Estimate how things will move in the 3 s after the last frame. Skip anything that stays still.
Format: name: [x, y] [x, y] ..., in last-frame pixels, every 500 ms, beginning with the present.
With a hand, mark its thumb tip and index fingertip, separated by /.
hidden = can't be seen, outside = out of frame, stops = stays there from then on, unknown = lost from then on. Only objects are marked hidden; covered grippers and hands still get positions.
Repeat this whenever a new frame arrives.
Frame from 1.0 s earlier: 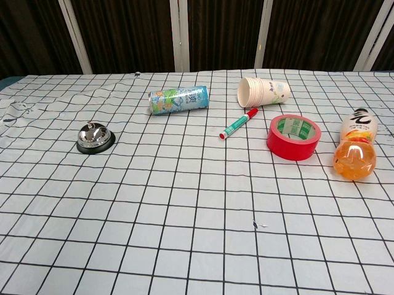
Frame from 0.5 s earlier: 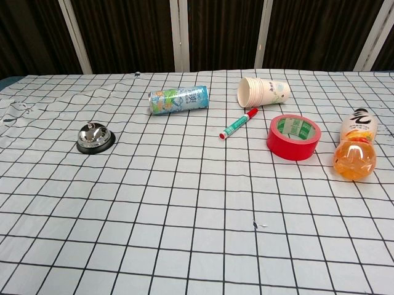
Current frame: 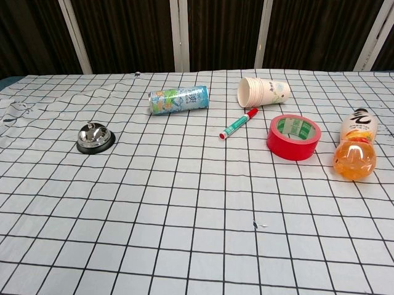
robot hand: outside [22, 91]/[58, 66] [73, 123]/[100, 103] [94, 135]/[119, 120] [98, 126]/[124, 107] outside outside

